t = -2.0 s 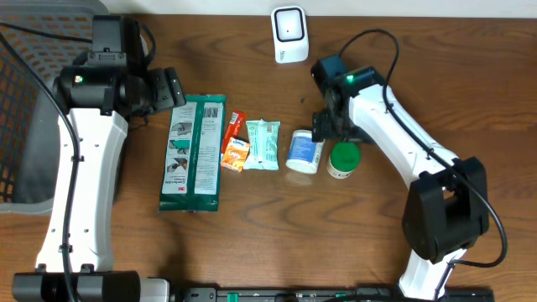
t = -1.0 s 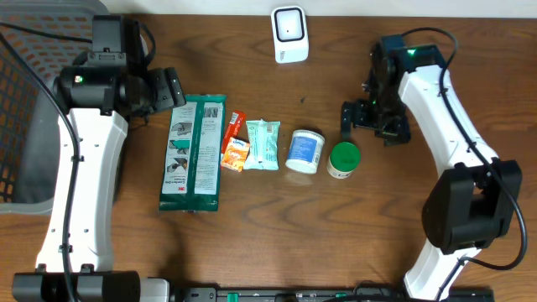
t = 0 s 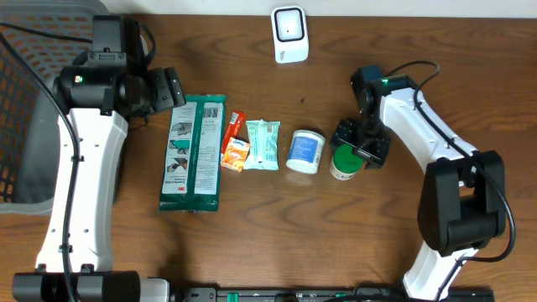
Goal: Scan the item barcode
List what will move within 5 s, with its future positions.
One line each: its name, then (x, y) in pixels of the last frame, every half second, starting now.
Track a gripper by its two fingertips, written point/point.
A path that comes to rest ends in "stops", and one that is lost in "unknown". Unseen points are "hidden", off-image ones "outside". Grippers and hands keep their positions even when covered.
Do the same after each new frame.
small jar with green lid: (346, 162) (352, 163) (354, 160) (355, 155) (355, 150) (357, 145) (361, 142) stops
robot's right gripper: (336, 151)/(364, 166) (343, 151)/(376, 172) (335, 155)/(363, 174) (340, 155)/(365, 171) (342, 147)/(364, 160) (350, 135)/(380, 141) (358, 96)/(400, 102) (351, 112)/(392, 119) (340, 133)/(376, 146) (343, 137)/(370, 151) (344, 133)/(371, 147)

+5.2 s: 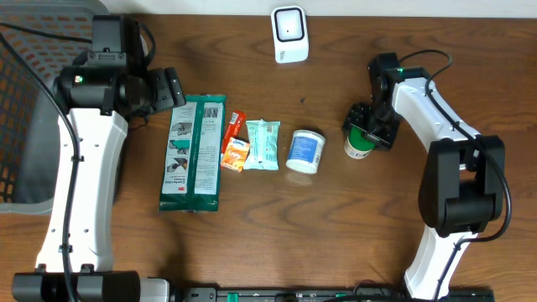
small jar with green lid: (359, 141) (362, 117) (366, 92) (334, 35) hidden hidden hidden (295, 12) (296, 12) (298, 12) (331, 15)
robot's right gripper: (347, 135)/(371, 147) (352, 120)/(375, 127) (349, 83)/(375, 86) (300, 25)/(326, 16) outside outside (283, 5)/outside (286, 4)/outside (285, 4)/outside (285, 1)/outside outside

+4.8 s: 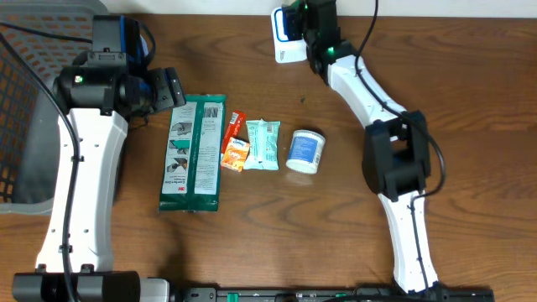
small jar with green lid: (299, 13) (379, 18) (434, 76) (489, 134) (500, 174) (488, 177) stops
robot's right gripper: (287, 7)/(310, 3) (362, 6)/(394, 4) (474, 101)/(505, 112) (497, 138)/(524, 154) (490, 165)/(513, 182) (468, 167)/(501, 194) (520, 109)/outside (433, 63)/(467, 85) (296, 84)/(337, 85) (289, 129)/(329, 132) (290, 143)/(327, 149)

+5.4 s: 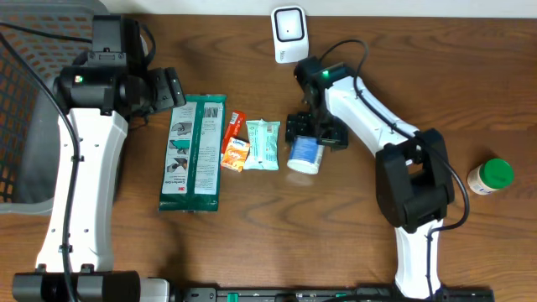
white tub with blue label: (305, 152) (308, 153) (312, 154) (315, 154) (307, 153) (309, 154) (324, 159) (335, 164) (338, 165) (331, 163) (325, 162)
robot's right gripper: (292, 144)/(330, 149) (296, 138)/(332, 148) (296, 140)/(332, 150) (296, 140)/(332, 150) (288, 142)/(324, 150) (297, 144)/(334, 151) (307, 152)/(345, 160) (314, 159)/(353, 168) (319, 168)/(355, 175) (309, 163)/(347, 168) (308, 160)/(341, 161)

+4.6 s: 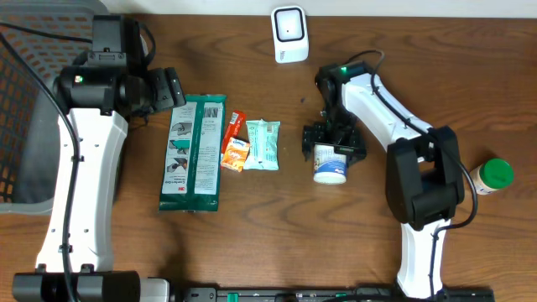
white tub with blue label: (330, 163) (324, 162) (325, 162) (326, 162) (326, 162) (325, 162) (325, 161) (327, 160) (328, 160) (320, 161) (307, 162)
robot's right gripper: (307, 160)/(346, 165) (306, 161)/(339, 161) (310, 164)/(341, 163) (311, 164)/(342, 162) (305, 164)/(337, 161) (309, 169)/(339, 167) (309, 166)/(337, 164) (311, 165)/(339, 163) (316, 165)/(341, 162) (327, 150)/(350, 152) (309, 148)/(344, 147)

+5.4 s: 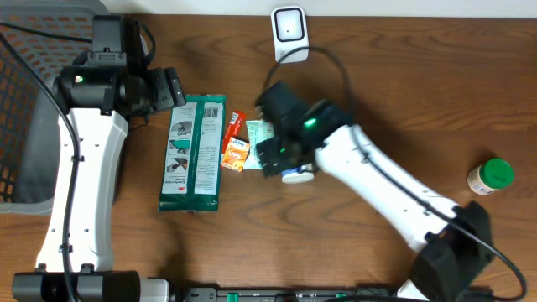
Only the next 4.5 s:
white tub with blue label: (296, 163) (291, 163) (294, 163) (302, 162) (310, 162) (316, 161) (321, 161) stops
robot's right gripper: (264, 165)/(294, 154) (263, 174)/(292, 161) (257, 171)/(283, 161) (260, 178)/(285, 166) (277, 172)/(304, 161) (285, 170)/(317, 159) (295, 175)/(327, 164) (303, 172)/(338, 163) (298, 165)/(337, 158) (303, 160)/(341, 154)

